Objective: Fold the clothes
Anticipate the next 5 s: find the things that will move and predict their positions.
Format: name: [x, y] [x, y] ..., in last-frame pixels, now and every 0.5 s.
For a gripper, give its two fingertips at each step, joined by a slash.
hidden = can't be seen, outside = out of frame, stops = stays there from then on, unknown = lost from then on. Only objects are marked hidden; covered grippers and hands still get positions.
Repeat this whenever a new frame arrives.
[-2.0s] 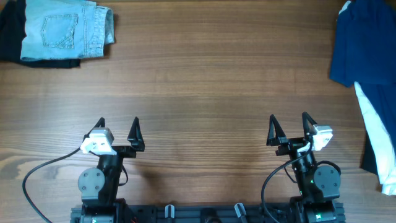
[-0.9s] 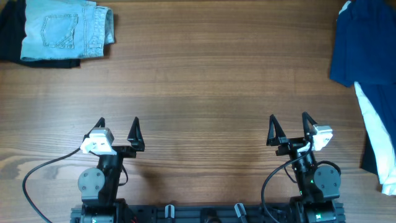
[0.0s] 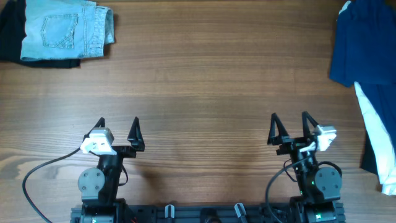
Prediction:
robot's right gripper: [275, 115]/[303, 113] [299, 111]/[302, 107] [298, 81]/[331, 75] [332, 1]/[375, 5] [327, 62]/[357, 65] [341, 58]/[370, 61] [342, 65]/[371, 69] [349, 68]/[362, 69] [344, 69]/[363, 71] [347, 73]/[356, 74] [347, 74]/[357, 76]

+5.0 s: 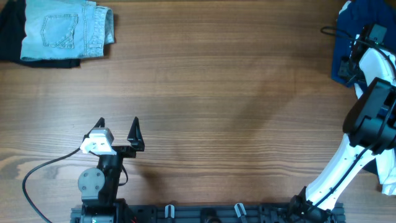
blue polo shirt: [370, 56] [370, 56] [371, 55] [370, 56] [370, 56] [370, 56] [370, 56] [370, 56] [370, 56] [345, 64] [249, 100]
robot's right gripper: [347, 74]/[357, 76] [347, 75]/[357, 76] [355, 73]/[356, 73] [365, 60]/[370, 61] [350, 61]/[366, 64] [345, 66]/[360, 70] [344, 71]/[354, 73] [350, 73]/[350, 73] [357, 48]/[358, 48] [262, 6]/[262, 6] [134, 68]/[135, 67]

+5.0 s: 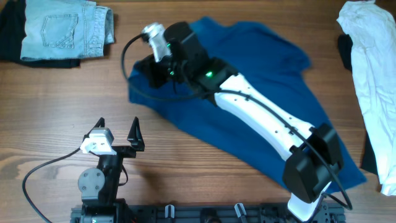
blue polo shirt: [249, 100] [246, 108] stops
robot's left gripper: [102, 119]/[134, 118] [102, 119]/[134, 118] [102, 119]/[134, 118] [102, 119]/[134, 118] [108, 108]/[140, 114] [126, 78]/[155, 82] [125, 101]/[146, 89] [131, 97]/[154, 87] [132, 100]/[154, 90] [138, 96]/[156, 89] [140, 96]/[159, 90]
robot's right gripper: [134, 68]/[135, 67] [162, 43]/[189, 34] [223, 28]/[257, 24] [250, 26]/[288, 25] [285, 15]/[321, 23] [284, 17]/[321, 25] [278, 21]/[313, 28] [271, 27]/[305, 34] [271, 28]/[305, 35] [271, 33]/[304, 40] [268, 52]/[300, 61]

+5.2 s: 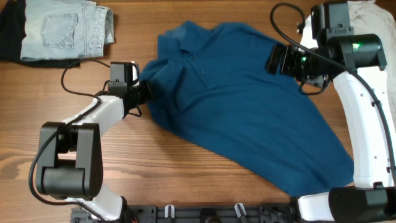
blue polo shirt: [246, 108] [246, 108] [246, 108] [246, 108] [246, 108] [246, 108] [246, 108] [246, 108] [245, 107] [243, 95] [228, 85]
robot's left gripper: [142, 94]/[154, 90] [145, 92]/[150, 90] [146, 91]/[149, 90] [146, 91]/[149, 90] [145, 91]/[149, 90] [145, 91]/[149, 90] [145, 91]/[149, 90] [145, 91]/[149, 90] [148, 90]/[148, 90] [140, 70]/[140, 70] [110, 63]/[111, 63]
robot's right gripper: [267, 66]/[299, 75] [276, 97]/[310, 113] [254, 134]/[282, 148] [249, 155]/[275, 168] [253, 155]/[278, 168] [258, 158]/[280, 174] [270, 154]/[288, 175] [270, 157]/[288, 180] [277, 168]/[278, 169] [290, 146]/[291, 148] [312, 111]/[313, 112]

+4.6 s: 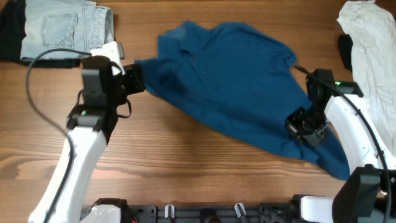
blue polo shirt: [243, 92] [224, 84] [213, 77] [202, 70] [210, 81] [212, 84] stops
robot's left gripper: [137, 66]/[137, 66] [104, 68]/[104, 68] [82, 78]/[82, 78] [90, 6]/[90, 6] [124, 25]/[141, 19] [132, 59]/[158, 51] [151, 76]/[179, 70] [148, 76]/[176, 70] [148, 76]/[176, 70] [146, 71]/[174, 65] [138, 56]/[152, 47]
robot's right gripper: [293, 140]/[294, 141] [315, 105]/[316, 105] [331, 84]/[332, 85] [325, 29]/[326, 30] [290, 14]/[317, 31] [287, 32]/[315, 45] [271, 43]/[294, 53] [276, 50]/[299, 58] [278, 47]/[296, 53] [287, 48]/[287, 48] [283, 50]/[284, 50]

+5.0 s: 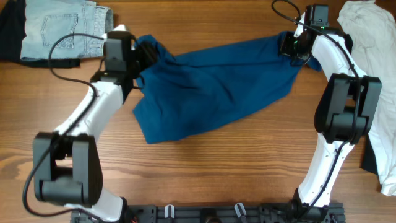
blue polo shirt: [212, 84] [212, 84] [212, 84] [212, 84] [212, 84] [211, 84] [203, 83] [195, 83] [196, 85] [213, 85] [216, 84]
robot's left gripper: [138, 56]/[152, 47] [132, 57]/[142, 41] [138, 54]/[146, 37] [139, 49]/[145, 34] [143, 45]/[143, 45] [143, 35]/[143, 34] [126, 24]/[127, 24] [94, 42]/[94, 42] outside [141, 7]/outside [154, 47]/[184, 40]
robot's right gripper: [283, 50]/[284, 50] [283, 51]/[283, 51] [283, 52]/[283, 52] [283, 52]/[283, 52] [283, 52]/[283, 52] [293, 34]/[293, 34] [320, 12]/[320, 12] [371, 8]/[372, 8] [381, 1]/[381, 1] [310, 13]/[329, 26] [285, 42]/[312, 55]

